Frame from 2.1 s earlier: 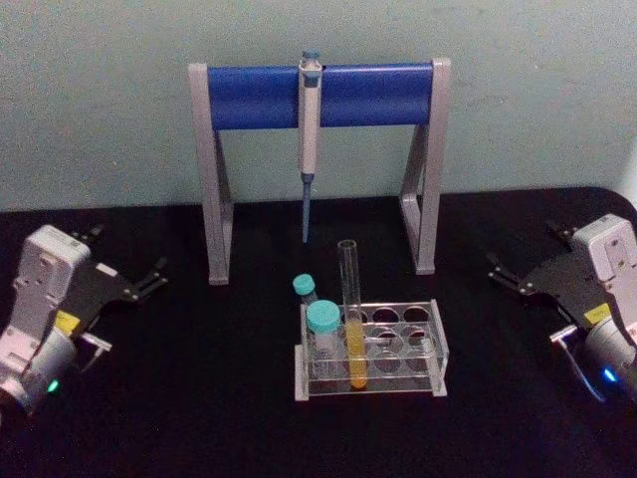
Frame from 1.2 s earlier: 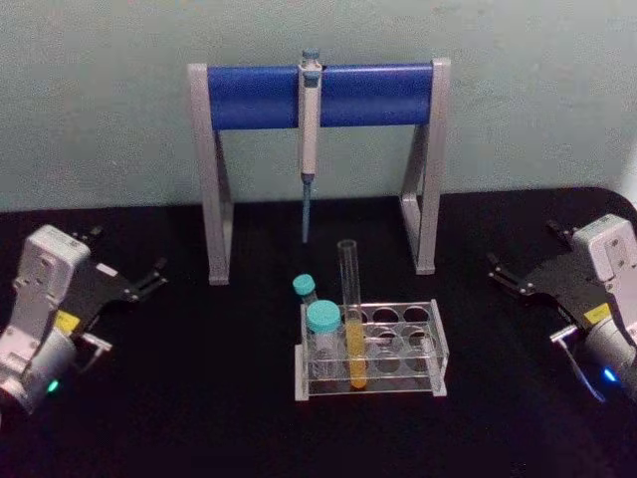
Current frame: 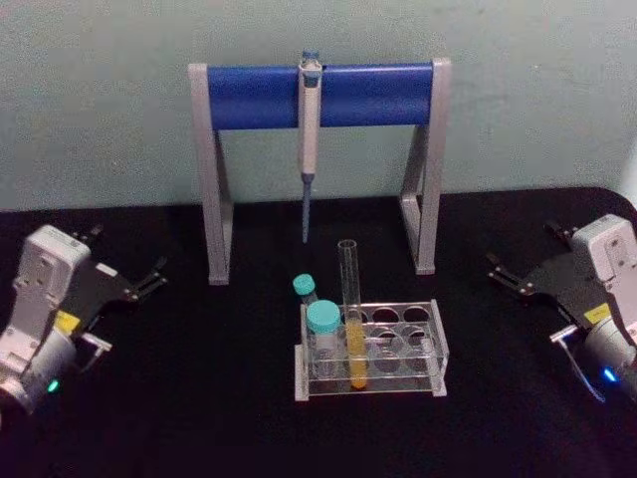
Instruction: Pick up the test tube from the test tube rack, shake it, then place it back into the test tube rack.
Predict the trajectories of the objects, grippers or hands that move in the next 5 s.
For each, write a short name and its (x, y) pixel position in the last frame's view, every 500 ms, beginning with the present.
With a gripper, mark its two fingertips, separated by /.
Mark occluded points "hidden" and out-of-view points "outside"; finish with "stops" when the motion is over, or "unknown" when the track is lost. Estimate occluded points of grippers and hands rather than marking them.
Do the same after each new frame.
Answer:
robot's right gripper: (494, 255)/(551, 224) (494, 255)/(551, 224) (481, 268)/(538, 235) (442, 301)/(496, 264) (392, 318)/(442, 278) (352, 304)/(399, 266) (327, 294)/(372, 255) (317, 291)/(361, 253) (316, 291)/(360, 254) (318, 289)/(357, 255) (328, 279)/(348, 263)

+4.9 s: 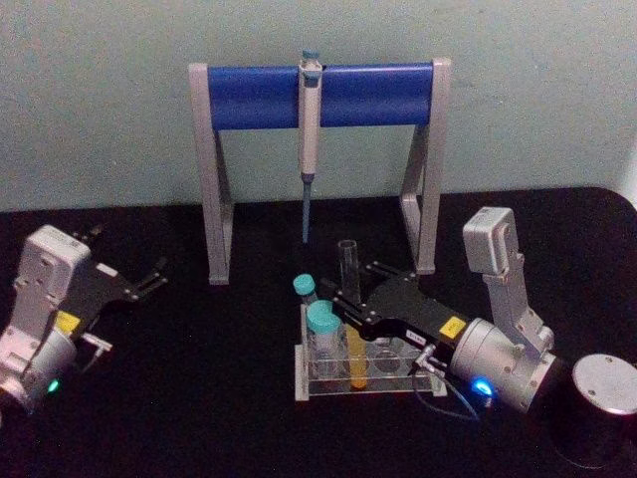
glass test tube with orange liquid: (352, 314) (353, 313) (354, 305) (363, 303) (366, 287) (370, 242) (377, 213) (398, 203) (418, 233) (367, 239) (383, 224)
robot's right gripper: (326, 281)/(349, 261) (334, 276)/(345, 267) (336, 270)/(347, 261) (349, 269)/(360, 259) (353, 252)/(364, 241) (357, 208)/(368, 197) (364, 176)/(376, 166) (389, 167)/(401, 158) (407, 198)/(419, 188) (355, 203)/(367, 193) (360, 175)/(373, 166)

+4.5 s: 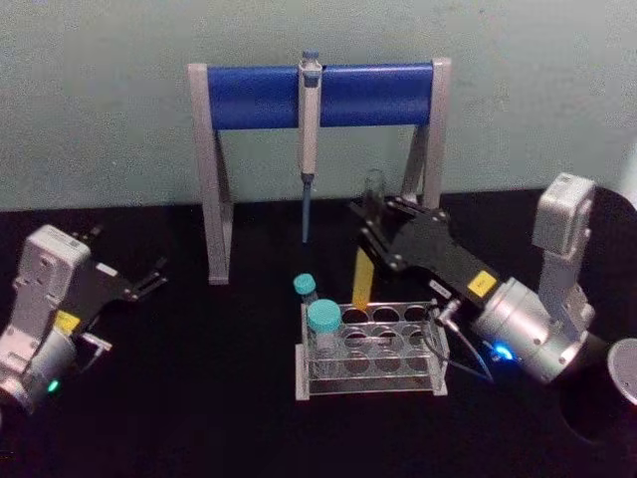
glass test tube with orange liquid: (367, 239) (383, 224) (399, 210) (408, 216) (403, 240) (384, 218) (387, 204) (397, 201) (416, 206) (435, 229) (405, 221)
robot's right gripper: (355, 203)/(367, 193) (360, 175)/(373, 166) (375, 168)/(388, 159) (413, 174)/(427, 166) (379, 213)/(392, 203) (354, 182)/(366, 172) (383, 166)/(395, 157) (385, 165)/(398, 157) (411, 167)/(424, 159) (423, 205)/(436, 196) (365, 207)/(377, 196)

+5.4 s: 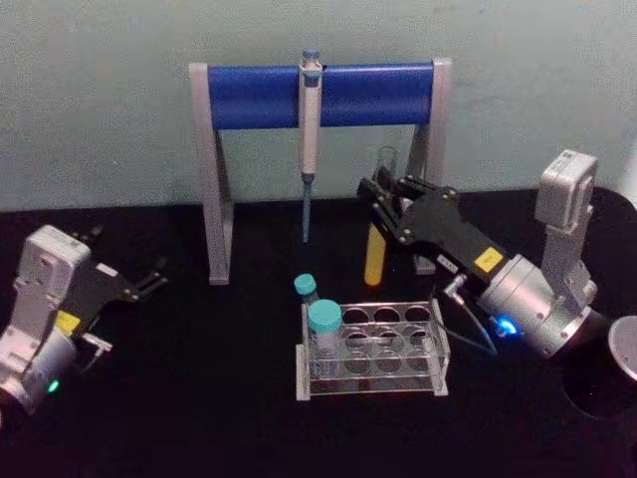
glass test tube with orange liquid: (380, 215) (392, 207) (393, 207) (386, 217) (378, 231) (367, 258) (364, 271) (362, 282) (361, 296) (360, 308) (360, 311)
robot's right gripper: (369, 180)/(381, 170) (382, 172)/(394, 163) (383, 172)/(396, 163) (380, 176)/(392, 167) (365, 197)/(377, 186) (354, 224)/(365, 214) (352, 237)/(363, 226) (351, 244)/(362, 234) (348, 263)/(359, 253) (346, 275)/(357, 266) (345, 278)/(356, 269)

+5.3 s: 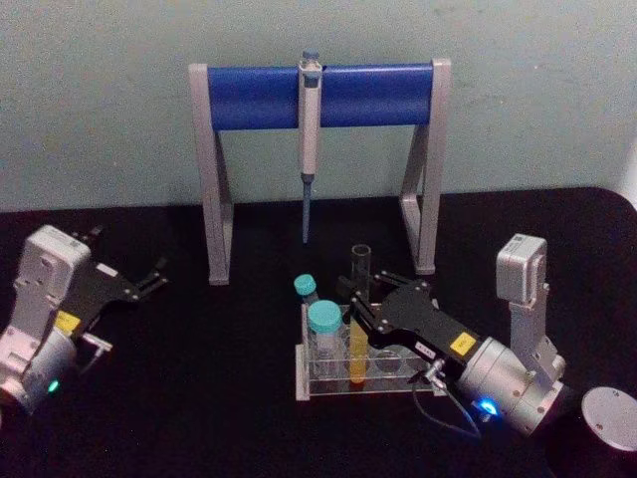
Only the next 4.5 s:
robot's right gripper: (345, 278)/(356, 269) (335, 285)/(361, 263) (327, 293)/(371, 256) (328, 290)/(371, 253) (362, 220)/(412, 180) (450, 206)/(514, 181) (456, 269)/(516, 250) (457, 294)/(515, 277) stops

